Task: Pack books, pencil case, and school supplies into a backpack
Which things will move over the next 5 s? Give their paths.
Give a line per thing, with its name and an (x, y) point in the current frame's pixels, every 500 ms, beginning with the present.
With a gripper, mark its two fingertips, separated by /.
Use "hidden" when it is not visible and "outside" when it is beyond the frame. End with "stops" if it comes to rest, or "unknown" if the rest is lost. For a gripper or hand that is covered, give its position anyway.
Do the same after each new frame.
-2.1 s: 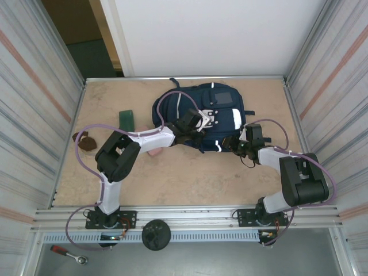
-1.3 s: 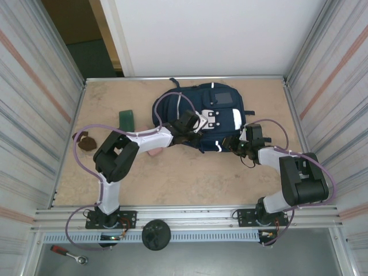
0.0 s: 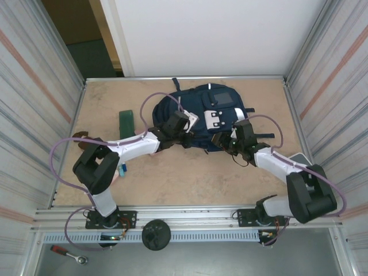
navy backpack: (200, 117) (200, 117) (202, 116) (209, 114) (203, 113) (204, 113) (204, 114) (204, 113) (207, 112) stops
left gripper: (191, 140)/(190, 142) (194, 140)/(192, 143) (197, 141)/(195, 143) (189, 132)/(187, 135) (193, 134)/(191, 136) (202, 135)/(201, 137) (204, 135)/(202, 138) (202, 134)/(200, 137) (196, 131)/(194, 133) (197, 132)/(195, 134) (201, 134)/(199, 136)
right gripper: (214, 137)/(213, 140) (215, 135)/(215, 138) (220, 133)/(220, 137) (226, 132)/(225, 135) (225, 122)/(224, 125) (223, 122)/(222, 125) (222, 123)/(221, 126) (222, 124)/(221, 126) (224, 124)/(223, 126) stops

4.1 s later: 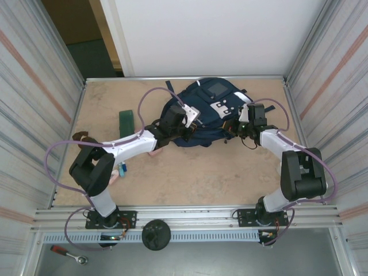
navy backpack: (207, 112) (207, 112) (208, 113) (208, 113) (209, 114) (209, 114) (208, 116) (207, 118) (209, 120) (211, 119) (213, 120)
left gripper: (194, 130)/(193, 132) (198, 132)/(196, 135) (202, 134)/(200, 136) (203, 133)/(201, 136) (200, 130)/(198, 133) (197, 127)/(195, 129) (200, 128)/(198, 130) (205, 130)/(203, 132) (199, 133)/(197, 135) (193, 130)/(191, 132) (202, 131)/(200, 133)
right gripper: (225, 124)/(224, 126) (226, 125)/(225, 128) (226, 126)/(225, 128) (227, 124)/(225, 127) (230, 118)/(229, 121) (233, 113)/(232, 115) (231, 121)/(231, 126) (223, 133)/(223, 138) (230, 138)/(229, 141) (238, 134)/(237, 137) (238, 138)/(237, 141)

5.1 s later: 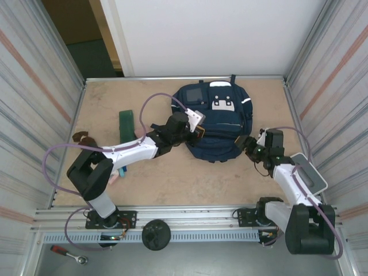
left gripper: (204, 131)/(202, 133) (202, 133)/(200, 135) (199, 134)/(197, 136) (187, 126)/(186, 128) (181, 118)/(181, 120) (174, 118)/(173, 124) (164, 125)/(160, 135) (159, 135)/(152, 144) (158, 146)/(146, 150) (160, 145)/(145, 147) (162, 140)/(146, 142)
right gripper: (237, 139)/(236, 142) (238, 139)/(237, 142) (239, 140)/(237, 143) (242, 141)/(241, 144) (240, 143)/(239, 146) (225, 144)/(225, 148) (203, 143)/(205, 148) (193, 138)/(196, 142) (191, 128)/(193, 131) stops

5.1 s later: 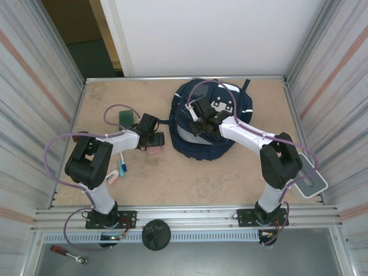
pink case: (152, 140) (162, 139) (183, 130) (199, 126) (208, 127) (208, 129) (213, 127) (215, 126) stops
left gripper: (163, 139)/(146, 141) (171, 146)/(155, 145) (190, 138)/(174, 134) (208, 131)/(193, 127) (214, 134)/(200, 130) (206, 141)/(194, 139) (208, 137)/(199, 137) (208, 134)/(197, 134) (176, 131)/(163, 133) (151, 129)/(136, 132) (145, 129)/(127, 133)
right gripper: (193, 128)/(195, 131) (200, 113)/(201, 116) (204, 98)/(205, 101) (204, 90)/(204, 92) (203, 88)/(203, 91) (201, 92)/(201, 95) (201, 94)/(201, 97) (202, 95)/(202, 98) (203, 101)/(203, 103) (204, 103)/(204, 106) (204, 103)/(204, 106)

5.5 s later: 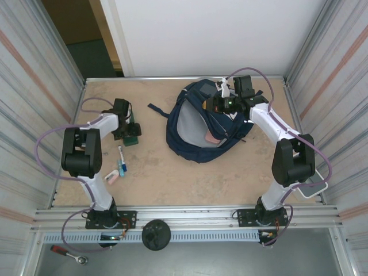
green pencil case: (129, 128) (150, 125) (171, 122) (185, 121) (194, 122) (195, 123) (197, 120) (201, 115) (202, 114) hidden hidden
left gripper: (140, 130)/(118, 135) (156, 135)/(138, 135) (173, 140)/(158, 136) (189, 133)/(175, 128) (197, 132)/(184, 127) (194, 138)/(181, 134) (196, 136)/(185, 132) (199, 131)/(188, 129) (186, 137)/(173, 136) (170, 130)/(160, 134) (165, 129)/(154, 134)
right gripper: (204, 103)/(204, 106) (206, 101)/(206, 103) (209, 98)/(209, 101) (208, 97)/(208, 100) (207, 97)/(207, 100) (206, 99)/(206, 102) (206, 101)/(206, 104) (205, 104)/(205, 107) (206, 112)/(208, 115) (219, 121)/(228, 123) (233, 115)/(241, 119)

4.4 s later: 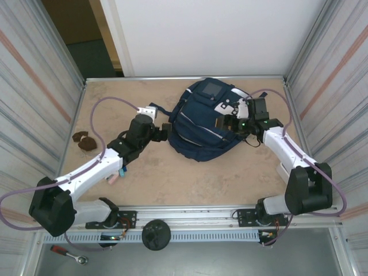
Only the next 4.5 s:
navy backpack: (210, 120) (210, 120) (213, 121) (216, 122) (211, 126) (198, 130) (194, 130) (194, 128) stops
left gripper: (171, 130)/(161, 135) (166, 129)/(155, 134) (177, 133)/(166, 137) (192, 139)/(182, 141) (214, 166)/(204, 167) (211, 178)/(198, 181) (201, 175)/(187, 178) (186, 163)/(173, 163) (174, 154)/(161, 151) (174, 155)/(161, 152)
right gripper: (216, 122)/(225, 124) (231, 116)/(238, 120) (233, 115)/(241, 119) (233, 114)/(241, 119) (221, 106)/(230, 109) (216, 112)/(225, 114) (216, 113)/(224, 115) (218, 112)/(226, 114) (219, 113)/(227, 115) (217, 124)/(225, 126)

